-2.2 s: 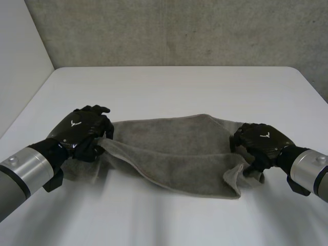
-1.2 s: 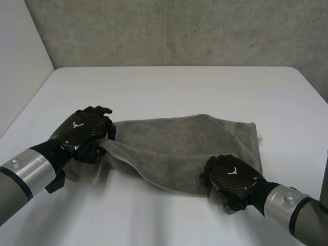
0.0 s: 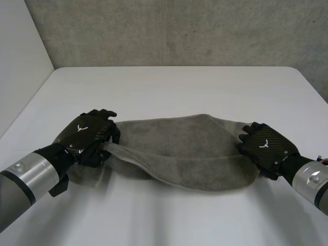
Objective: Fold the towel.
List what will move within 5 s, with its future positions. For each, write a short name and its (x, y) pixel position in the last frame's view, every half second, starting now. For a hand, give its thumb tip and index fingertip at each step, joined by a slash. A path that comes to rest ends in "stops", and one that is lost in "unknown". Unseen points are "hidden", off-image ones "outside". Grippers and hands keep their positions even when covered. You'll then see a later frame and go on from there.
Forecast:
gray towel: (171, 152) (172, 147) (173, 142) (173, 139) (172, 135) (172, 135) (171, 138) (170, 141) (171, 140) (171, 137) (173, 133)
left robot hand: (109, 154)/(116, 144) (105, 136)/(111, 125) (101, 124)/(107, 112) (99, 137)/(105, 125) (97, 150)/(102, 139) (100, 159)/(106, 146) (105, 166)/(114, 147) (110, 172)/(121, 149) (106, 170)/(115, 147) (95, 163)/(100, 144) (85, 154)/(91, 135)
right robot hand: (259, 171)/(239, 150) (259, 146)/(246, 133) (260, 128)/(251, 121) (260, 137)/(252, 129) (261, 145)/(253, 136) (262, 149)/(254, 140) (262, 151)/(253, 141) (261, 152)/(253, 142) (261, 153)/(253, 144) (261, 154)/(252, 145) (264, 147)/(256, 138)

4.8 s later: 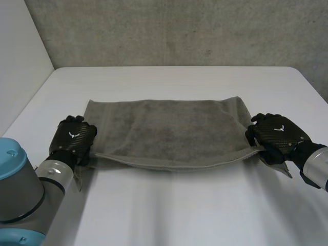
gray towel: (172, 136) (174, 132) (174, 138) (175, 134) (172, 134) (169, 133) (166, 132) stops
left robot hand: (89, 160)/(93, 142) (77, 148)/(86, 129) (71, 142)/(79, 127) (95, 117)/(100, 106) (93, 113)/(100, 93) (91, 108)/(100, 81) (88, 104)/(100, 68) (97, 115)/(111, 79) (105, 118)/(118, 80) (93, 128)/(108, 95) (82, 116)/(92, 83)
right robot hand: (260, 154)/(252, 145) (269, 141)/(261, 132) (270, 136)/(261, 129) (254, 112)/(245, 103) (254, 115)/(243, 97) (254, 119)/(240, 91) (254, 122)/(238, 86) (253, 130)/(237, 94) (252, 135)/(235, 98) (252, 139)/(234, 102) (252, 143)/(233, 107)

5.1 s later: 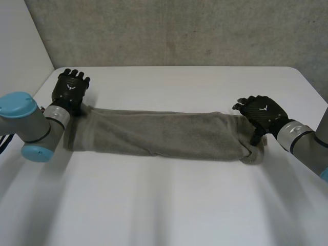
gray towel: (166, 135) (166, 135) (171, 135) (179, 136) (182, 137) (183, 137) (181, 137) (181, 136) (181, 137) (181, 142) (185, 144)
left robot hand: (80, 113)/(88, 79) (79, 141)/(91, 107) (80, 155)/(92, 124) (81, 158)/(93, 133) (80, 155)/(89, 136) (78, 149)/(85, 134) (75, 145)/(80, 132) (73, 144)/(78, 132) (73, 148)/(80, 132) (71, 150)/(81, 125) (69, 142)/(79, 108)
right robot hand: (253, 144)/(233, 108) (256, 163)/(241, 132) (265, 168)/(253, 140) (277, 163)/(267, 137) (287, 158)/(279, 140) (294, 154)/(287, 143) (285, 157)/(276, 144) (284, 156)/(276, 143) (285, 157)/(279, 142) (264, 156)/(257, 136) (226, 131)/(216, 112)

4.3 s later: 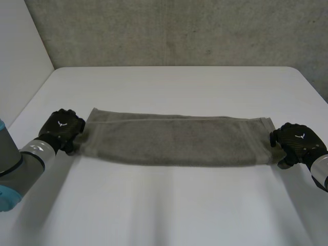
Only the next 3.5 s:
gray towel: (180, 140) (183, 143) (187, 146) (185, 147) stops
left robot hand: (72, 153)/(82, 132) (70, 145)/(80, 115) (68, 137)/(78, 98) (83, 133)/(95, 91) (129, 151)/(146, 105) (138, 157)/(156, 112) (136, 157)/(154, 113) (135, 158)/(153, 114)
right robot hand: (280, 166)/(273, 146) (241, 141)/(232, 122) (203, 116)/(192, 98) (170, 142)/(145, 107) (230, 176)/(210, 141) (245, 176)/(233, 159) (244, 173)/(234, 162) (244, 173)/(234, 162)

